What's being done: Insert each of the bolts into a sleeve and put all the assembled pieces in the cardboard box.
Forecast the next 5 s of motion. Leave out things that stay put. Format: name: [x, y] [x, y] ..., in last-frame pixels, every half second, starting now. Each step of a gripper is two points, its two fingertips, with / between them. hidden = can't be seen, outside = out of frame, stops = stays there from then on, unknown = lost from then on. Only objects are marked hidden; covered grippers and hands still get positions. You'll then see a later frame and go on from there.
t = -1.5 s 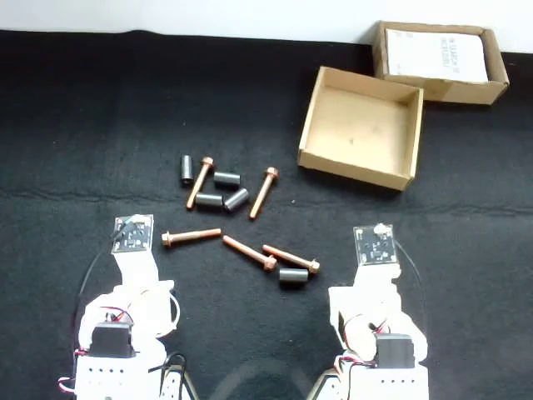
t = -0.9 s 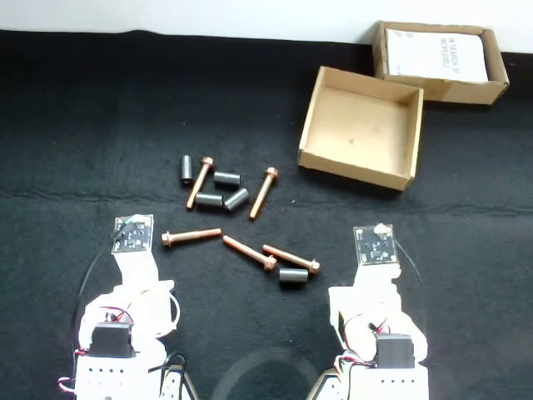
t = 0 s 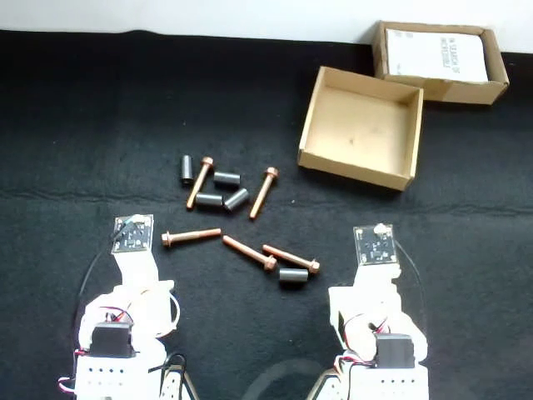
left gripper: [148, 289]/[157, 288] [148, 289]/[157, 288] [148, 289]/[157, 288] [148, 289]/[157, 288] [148, 286]/[157, 285] [143, 267]/[154, 267] [130, 245]/[147, 244] [142, 225]/[156, 221] [164, 218]/[174, 217] [185, 212]/[192, 213] [138, 187]/[144, 190]
right gripper: [356, 295]/[365, 295] [356, 295]/[365, 295] [356, 295]/[365, 295] [361, 259]/[368, 259] [364, 234]/[371, 235] [367, 250]/[371, 253] [368, 255]/[374, 257] [361, 244]/[380, 243] [348, 237]/[402, 239] [336, 229]/[425, 235] [330, 236]/[397, 217]

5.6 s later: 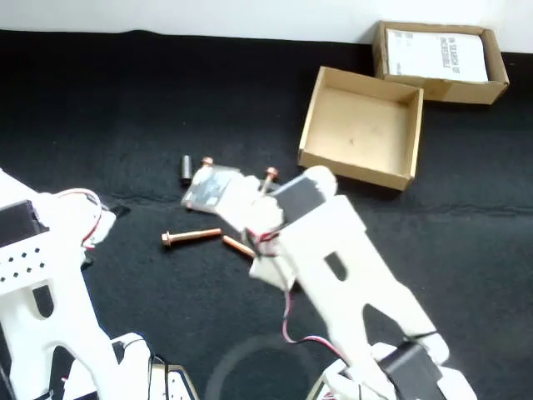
dark metal sleeve: hidden hidden hidden hidden hidden hidden hidden hidden hidden [289, 253] [284, 266]
copper flange bolt: hidden hidden hidden hidden hidden [291, 259] [291, 262] [291, 262] hidden [282, 234] hidden
left gripper: [92, 262]/[130, 209] [92, 270]/[125, 218] [97, 274]/[128, 227] [98, 272]/[128, 223] [98, 270]/[130, 220] stops
right gripper: [284, 277]/[319, 238] [277, 305]/[305, 263] [272, 283]/[295, 244] [279, 282]/[297, 246] [286, 288]/[299, 253] [287, 289]/[299, 255] [287, 290]/[297, 260] [288, 284]/[296, 258] [288, 275]/[296, 251] [286, 255]/[294, 229] [291, 256]/[299, 224]

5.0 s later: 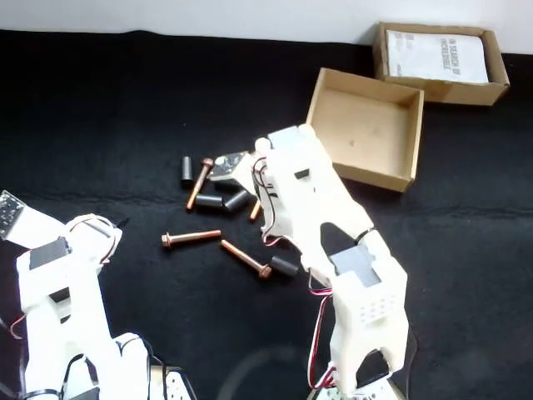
right gripper: [291, 256]/[299, 224] [279, 268]/[290, 237] [279, 276]/[289, 252] [279, 273]/[287, 255] [273, 261]/[283, 241] [274, 266]/[282, 250] [272, 256]/[280, 242] [271, 249]/[279, 236] [271, 253]/[281, 241] stops

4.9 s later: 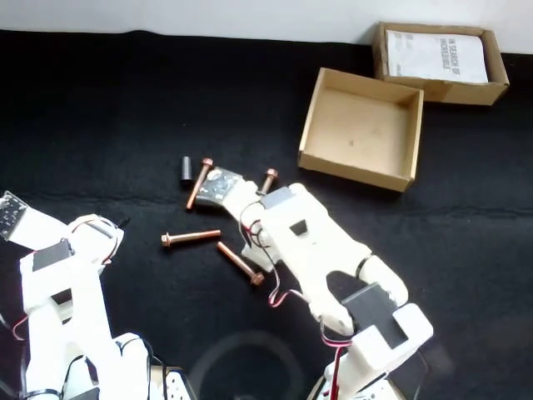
dark metal sleeve: hidden hidden hidden [389, 233] hidden [499, 258] hidden hidden hidden hidden hidden
left gripper: [100, 269]/[131, 217] [102, 269]/[132, 218] [110, 271]/[145, 225] [105, 271]/[151, 251] [128, 248]/[179, 246] [176, 227]/[226, 240] [219, 220]/[251, 252] [254, 217]/[263, 263] [281, 218]/[284, 262] [292, 216]/[291, 251] [294, 223]/[289, 257]
right gripper: [271, 258]/[282, 247] [274, 246]/[286, 236] [288, 194]/[303, 187] [351, 223]/[373, 218] [402, 250]/[428, 250] [460, 255]/[486, 262] [506, 262]/[522, 276] [531, 278]/[531, 297] [531, 288]/[531, 307] [531, 286]/[531, 306] [531, 282]/[531, 301]

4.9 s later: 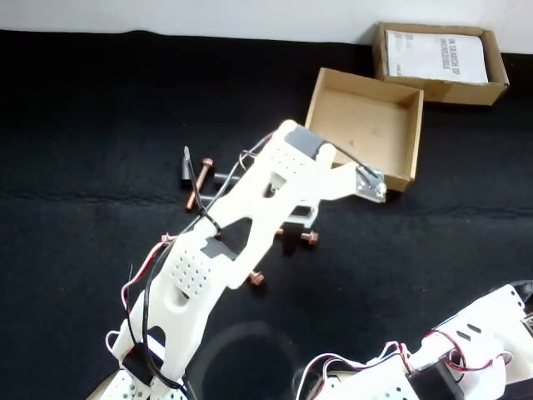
dark metal sleeve: hidden hidden hidden hidden hidden [433, 236] [398, 230] [364, 225] [325, 226] [305, 217] [301, 213]
copper flange bolt: [290, 233] hidden hidden [307, 202] [308, 181] [299, 166] [247, 182] [195, 198] [188, 198] [236, 171] [254, 165]
left gripper: [293, 221]/[288, 256] [297, 231]/[293, 261] [298, 231]/[297, 239] [309, 200]/[310, 209] [309, 170]/[316, 177] [297, 148]/[310, 153] [239, 159]/[259, 165] [181, 170]/[207, 177] [174, 173]/[202, 183] [225, 148]/[247, 155] [242, 142]/[265, 150]
right gripper: [531, 282]/[531, 301] [531, 282]/[531, 301] [531, 283]/[531, 302] [531, 282]/[531, 300] [478, 252]/[489, 267] [424, 225]/[445, 237] [388, 222]/[410, 229] [353, 219]/[375, 221] [313, 221]/[336, 219] [291, 214]/[315, 209] [287, 208]/[311, 206]

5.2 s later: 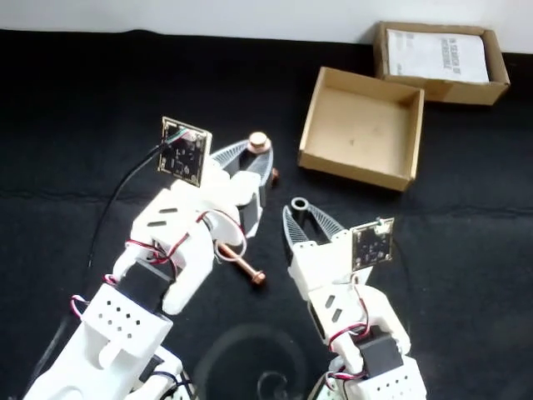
dark metal sleeve: [299, 211] [300, 191] hidden hidden hidden hidden [284, 198] [284, 198] hidden [286, 199] [286, 200]
copper flange bolt: [261, 162] [273, 168] [295, 173] [295, 173] [296, 167] [297, 168] [297, 173] [296, 175] [292, 180] [290, 188] [288, 192]
left gripper: [249, 140]/[272, 148] [259, 145]/[282, 151] [293, 145]/[316, 158] [295, 144]/[316, 158] [295, 135]/[317, 153] [297, 138]/[318, 156] [298, 146]/[318, 163] [296, 148]/[315, 165] [292, 152]/[314, 170] [289, 163]/[317, 179] [288, 167]/[327, 194]
right gripper: [286, 206]/[309, 204] [285, 188]/[309, 187] [279, 196]/[300, 193] [279, 196]/[300, 193] [278, 197]/[298, 194] [277, 197]/[297, 195] stops

